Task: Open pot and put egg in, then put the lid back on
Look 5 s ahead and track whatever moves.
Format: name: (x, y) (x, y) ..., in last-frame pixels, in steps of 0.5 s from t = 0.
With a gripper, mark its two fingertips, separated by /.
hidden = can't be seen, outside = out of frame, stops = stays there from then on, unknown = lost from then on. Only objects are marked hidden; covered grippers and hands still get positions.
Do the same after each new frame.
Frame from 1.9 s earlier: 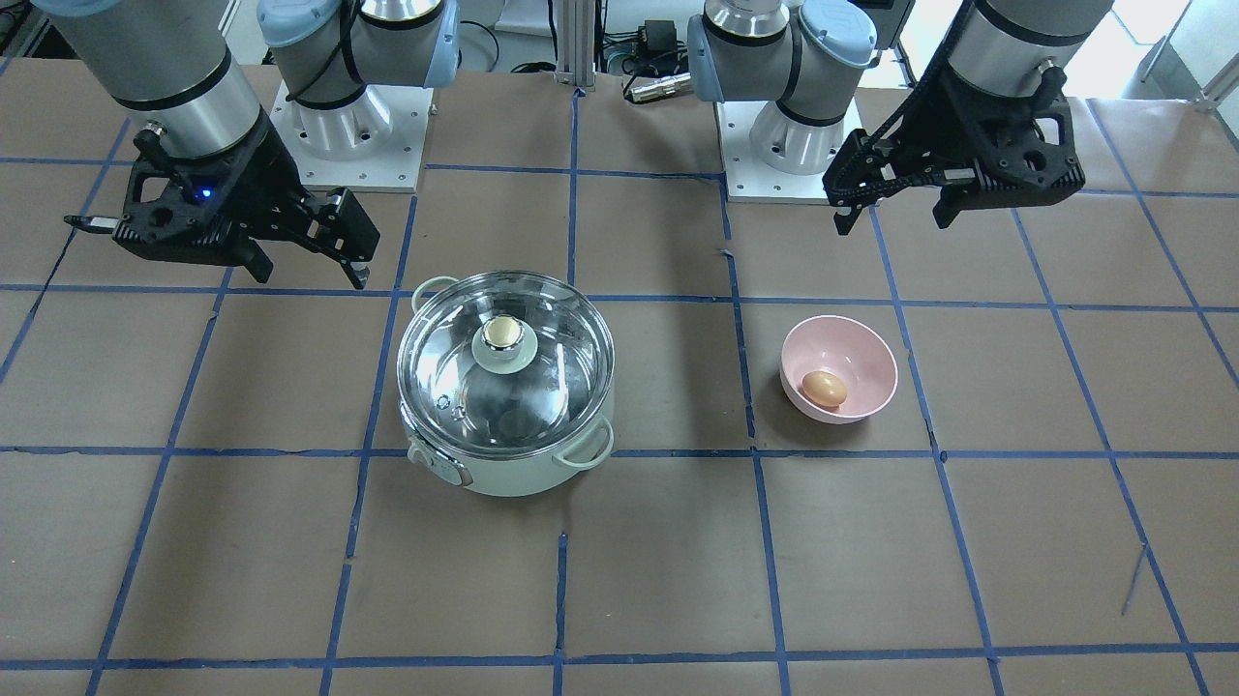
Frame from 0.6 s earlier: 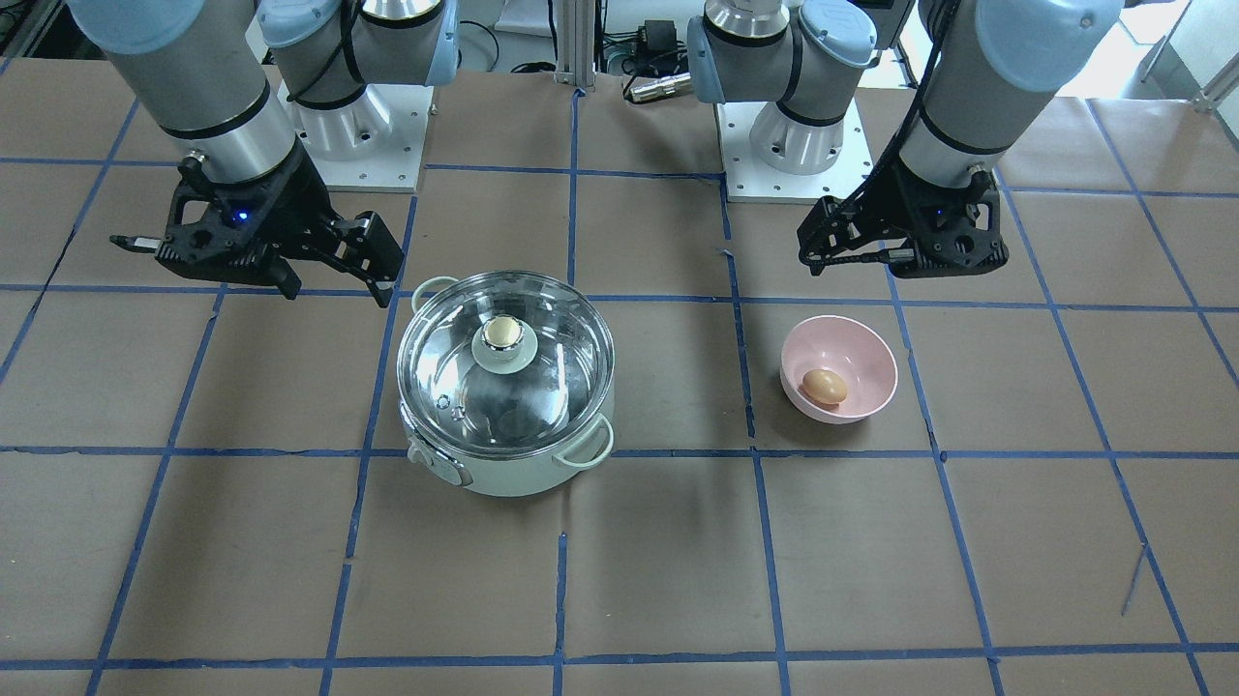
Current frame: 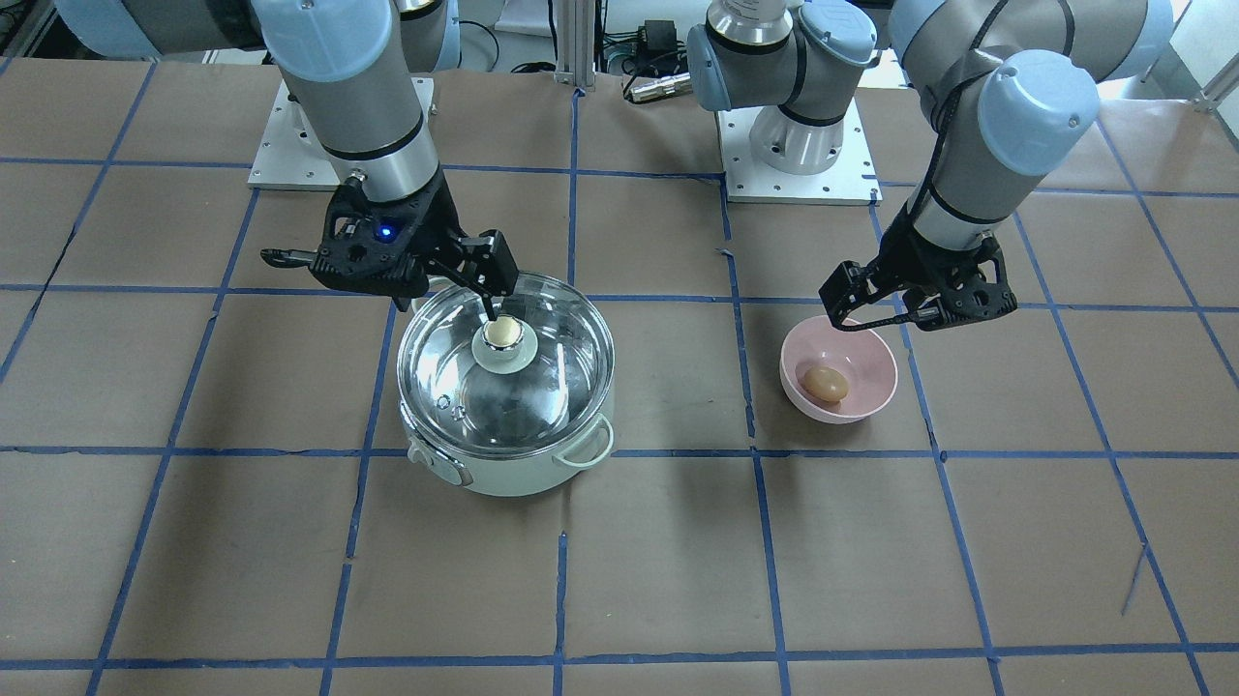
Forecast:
glass pot lid with knob: (505, 360) (505, 360) (505, 360) (504, 360) (463, 363) (364, 371) (266, 378) (235, 380) (210, 380) (195, 381) (193, 382)
robot's left gripper: (902, 306)/(833, 319) (885, 323)/(827, 348) (875, 345)/(822, 373) (872, 345)/(822, 378) (870, 345)/(826, 382) (861, 361)/(820, 399) (855, 361)/(815, 398) (854, 363)/(816, 400) (851, 361)/(813, 398) (845, 364)/(810, 397) (835, 374)/(815, 393)
robot's right gripper: (490, 318)/(408, 308) (512, 335)/(438, 325) (537, 343)/(467, 337) (528, 345)/(484, 341) (513, 346)/(470, 341) (434, 353)/(387, 348) (285, 357)/(235, 355) (214, 357)/(163, 358) (209, 355)/(158, 360) stops

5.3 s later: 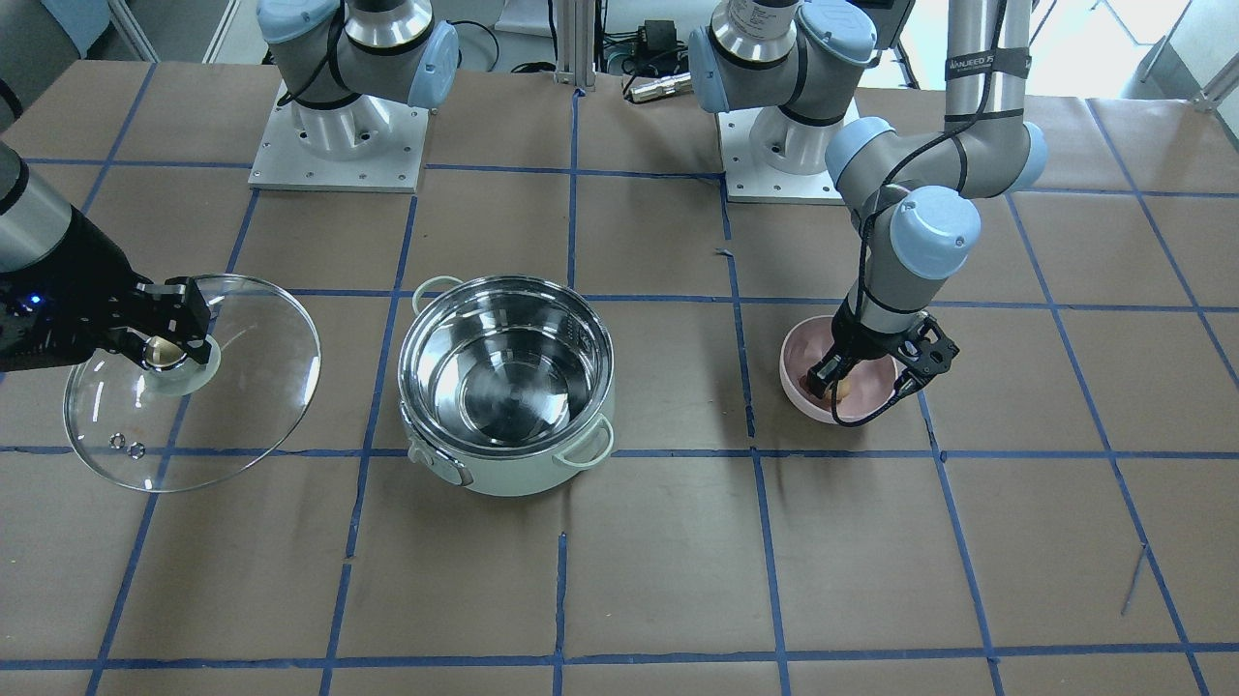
glass pot lid with knob: (192, 383) (188, 383) (182, 381) (174, 379) (171, 379) (174, 380) (181, 381) (191, 382) (201, 382) (262, 376) (389, 361)
brown egg: (834, 389) (845, 385) (808, 362) (766, 337) (612, 380) (557, 375) (542, 374) (549, 389) (557, 403) stops
robot's left gripper: (836, 375)/(816, 394) (842, 377)/(821, 396) (850, 353)/(826, 373) (771, 343)/(740, 360) (624, 375)/(584, 379) (563, 373)/(523, 369) (558, 371)/(519, 367) (596, 363)/(528, 358) (756, 296)/(667, 300) (909, 199)/(815, 210) (946, 208)/(850, 218)
robot's right gripper: (202, 357)/(153, 362) (199, 358)/(149, 362) (194, 357)/(144, 361) (187, 355)/(137, 357) (183, 355)/(132, 357) (187, 357)/(137, 359) (192, 358)/(141, 361) (193, 356)/(143, 361) (205, 358)/(156, 367) (258, 348)/(209, 355) (420, 332)/(373, 335)

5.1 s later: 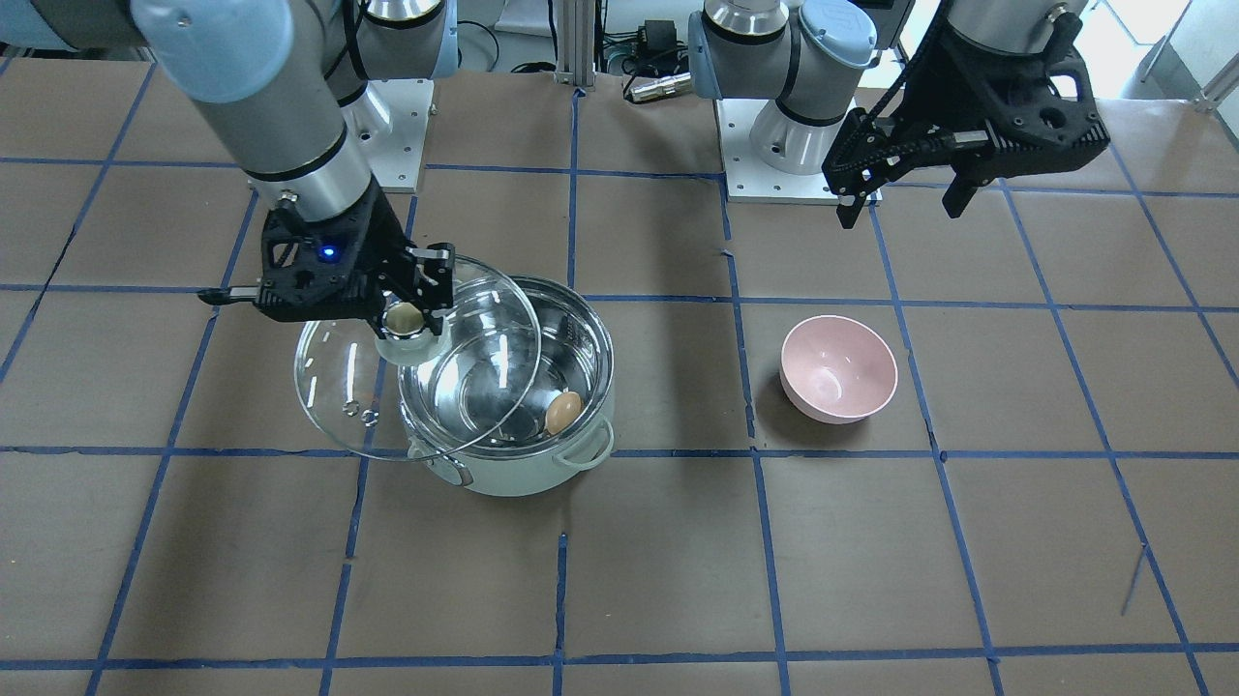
glass pot lid with knob: (418, 358) (450, 357) (482, 356) (500, 354) (505, 351) (509, 348) (505, 351) stops
robot's right gripper: (447, 330)/(400, 333) (525, 335)/(479, 337) (523, 334)/(478, 334) (520, 331)/(476, 328) (523, 328)/(480, 326) (530, 325)/(487, 323) (526, 327)/(483, 325) (529, 328)/(478, 325) (533, 328)/(473, 325) (464, 356)/(398, 351) (382, 332)/(299, 324)

